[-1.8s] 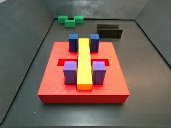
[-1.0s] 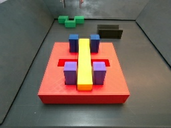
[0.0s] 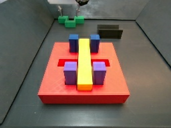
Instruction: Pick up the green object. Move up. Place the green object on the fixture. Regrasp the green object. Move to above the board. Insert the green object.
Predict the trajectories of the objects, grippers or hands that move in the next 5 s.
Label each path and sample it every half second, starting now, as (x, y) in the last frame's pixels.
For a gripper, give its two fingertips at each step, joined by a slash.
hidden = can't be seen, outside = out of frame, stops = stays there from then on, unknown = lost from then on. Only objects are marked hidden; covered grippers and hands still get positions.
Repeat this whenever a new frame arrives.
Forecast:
green arch-shaped block: (71, 21) (71, 21) (71, 21) (71, 21) (71, 21) (71, 21) (71, 21) (71, 21) (70, 21) (70, 19) (70, 16)
gripper: (77, 16)/(62, 16) (78, 18)/(64, 18) (78, 21)/(65, 21) (78, 22)/(64, 22) (77, 23)/(64, 23) (77, 23)/(64, 23) (77, 24)/(63, 23) (74, 24)/(65, 24) (73, 24)/(67, 24) stops

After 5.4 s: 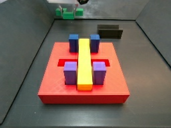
green arch-shaped block: (69, 13) (74, 15) (80, 17) (85, 18) (91, 19) (97, 18) (102, 19) (107, 21) (109, 22) (111, 23) (113, 24)
gripper: (72, 17)/(65, 16) (76, 17)/(69, 17) (82, 20)/(75, 20) (88, 21)/(81, 21) (95, 20)/(87, 20) (102, 20)/(94, 20) (108, 18)/(99, 18) (112, 18)/(104, 18) (115, 19)/(106, 18) (117, 18)/(109, 19) (118, 22)/(110, 22)

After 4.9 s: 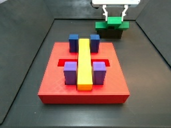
gripper: (118, 21)/(110, 21) (118, 23)/(110, 23) (117, 23)/(109, 24) (123, 21)/(105, 22) (124, 14)/(106, 14) (128, 11)/(109, 11) (132, 10)/(112, 9) (135, 10)/(115, 9) (129, 14)/(111, 13) (126, 16)/(107, 16) (123, 20)/(106, 20)

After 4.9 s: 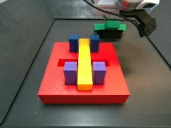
green arch-shaped block: (111, 26) (111, 26) (111, 26) (111, 26) (110, 26) (109, 25) (110, 22) (112, 17) (114, 13) hidden hidden
gripper: (124, 19)/(106, 19) (122, 23)/(104, 23) (121, 27)/(104, 26) (120, 26)/(103, 26) (119, 27)/(103, 26) (114, 27)/(106, 26) (113, 27)/(105, 26) (114, 26)/(106, 25) (118, 14)/(110, 13) outside outside

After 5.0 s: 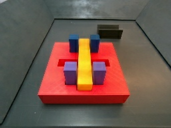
green arch-shaped block: hidden hidden hidden (86, 2) (93, 11) (94, 30) (92, 40) (87, 41) (81, 43) (81, 45) (83, 45)
gripper: outside outside outside outside outside (101, 24)/(86, 25) (98, 33)/(84, 34) (94, 34)/(80, 36) (86, 35)/(73, 37) (86, 39)/(73, 40) (89, 38)/(76, 40)

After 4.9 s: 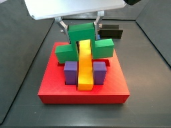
green arch-shaped block: (84, 45) (83, 47) (82, 48) (83, 49) (84, 49) (84, 50) (84, 50) (84, 51) (84, 52) (84, 52) (83, 52)
gripper: (89, 38)/(76, 40) (88, 40)/(75, 42) (87, 43)/(74, 44) (88, 43)/(75, 45) (90, 43)/(77, 44) (90, 43)/(77, 44) (90, 44)/(77, 45) (90, 45)/(77, 46) (91, 48)/(78, 48) (91, 47)/(78, 48) (89, 48)/(76, 48)

